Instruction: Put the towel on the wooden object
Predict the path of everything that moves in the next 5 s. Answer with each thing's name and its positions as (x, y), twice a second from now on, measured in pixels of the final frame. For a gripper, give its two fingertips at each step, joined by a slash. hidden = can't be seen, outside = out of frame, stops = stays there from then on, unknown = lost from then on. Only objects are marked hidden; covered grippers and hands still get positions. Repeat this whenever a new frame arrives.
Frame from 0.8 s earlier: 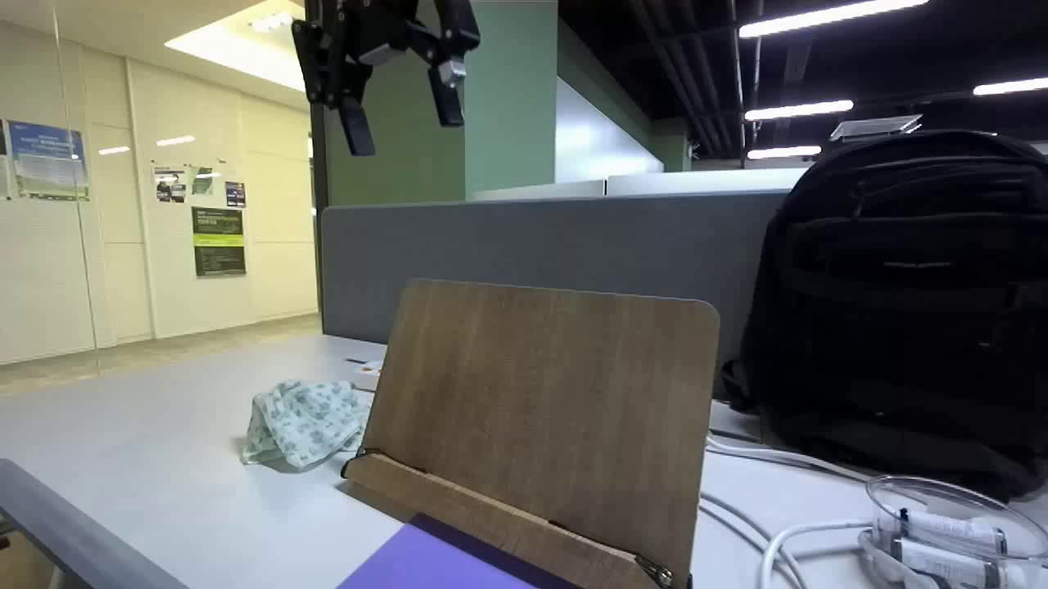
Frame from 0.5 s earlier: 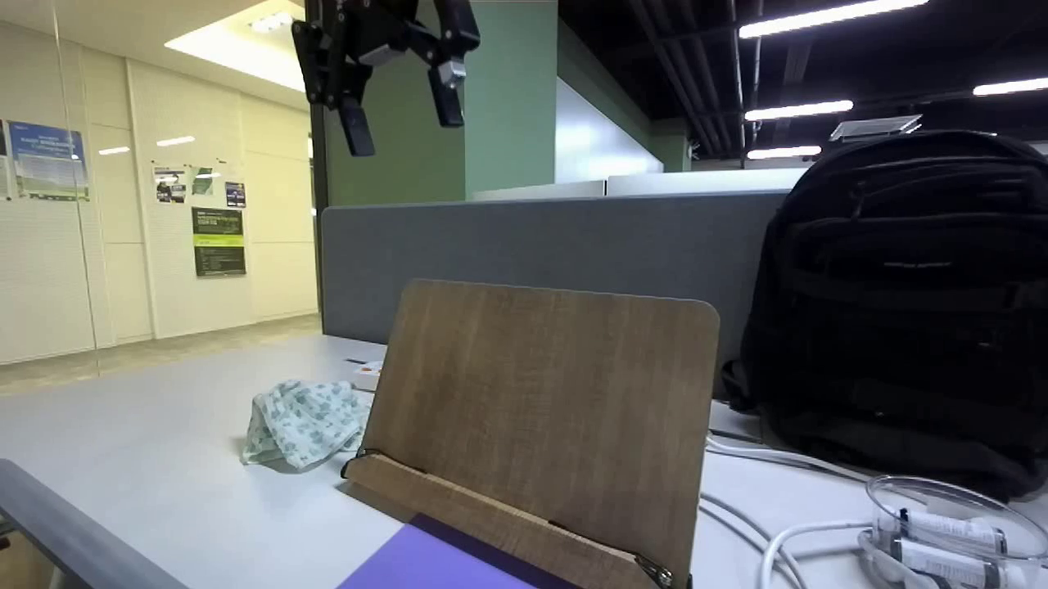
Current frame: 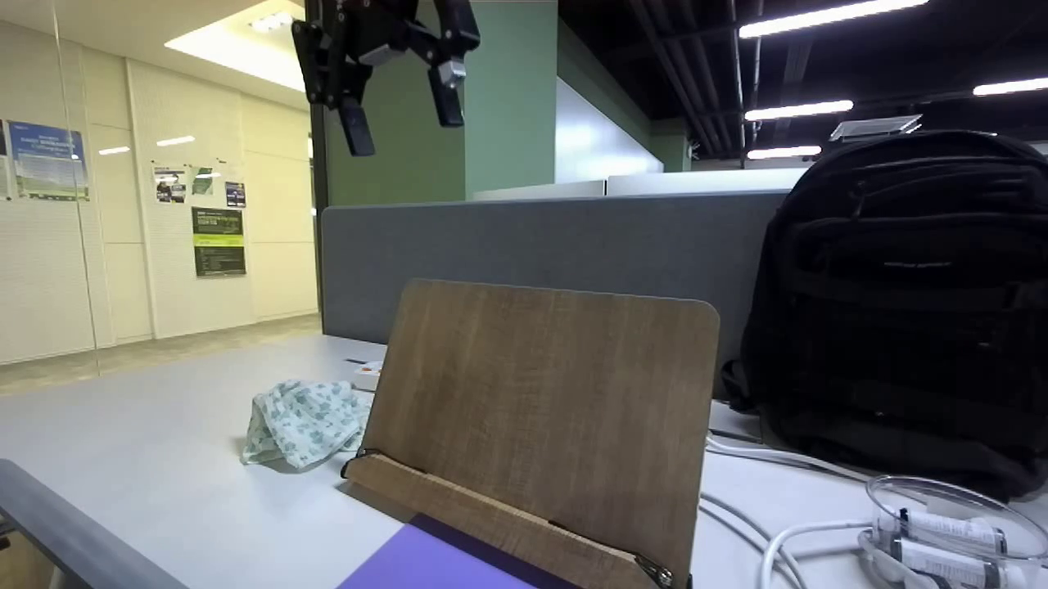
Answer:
white towel with green pattern: (305, 422) (305, 422) (305, 422) (305, 422) (305, 422) (305, 422) (305, 422) (306, 422) (313, 386) (336, 332) (407, 228)
gripper: (450, 122)/(368, 151) (398, 195)/(317, 209) (323, 303)/(244, 309) (308, 331)/(232, 338) (304, 342)/(226, 349) (296, 374)/(221, 386) (295, 398)/(238, 409) (279, 409)/(260, 413) (283, 374)/(281, 374) (334, 274)/(333, 274) (401, 163)/(400, 163)

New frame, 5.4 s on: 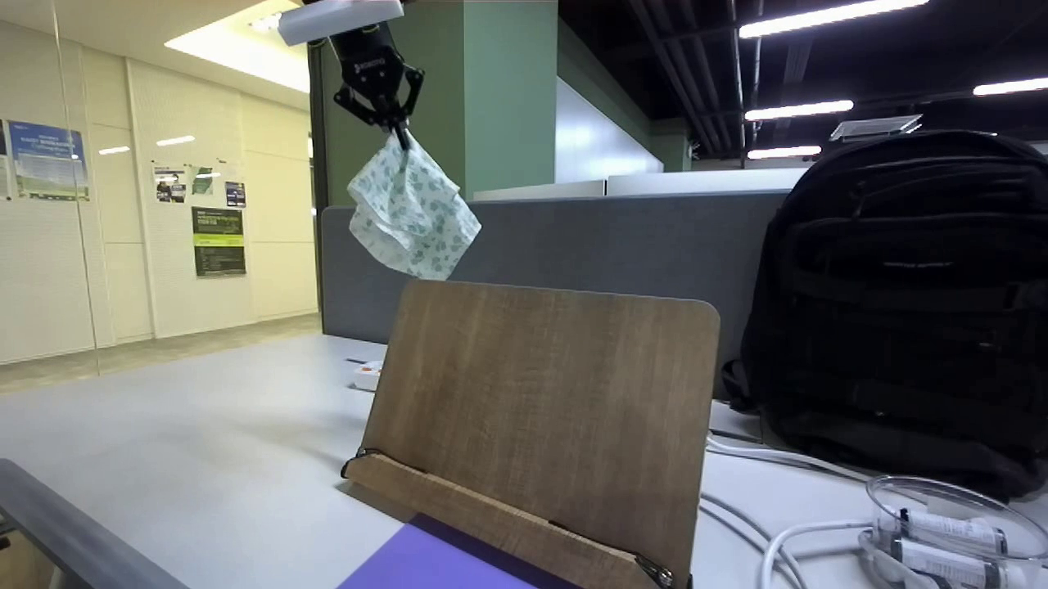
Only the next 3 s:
white towel with green pattern: (413, 213) (449, 207) (483, 213) (487, 227) (485, 242) (479, 266) (470, 290)
gripper: (405, 148)/(403, 148) (439, 137)/(438, 138) (476, 135)/(475, 135) (474, 163)/(473, 163) (473, 173)/(472, 174) (478, 211)/(477, 211) (479, 237)/(454, 243)

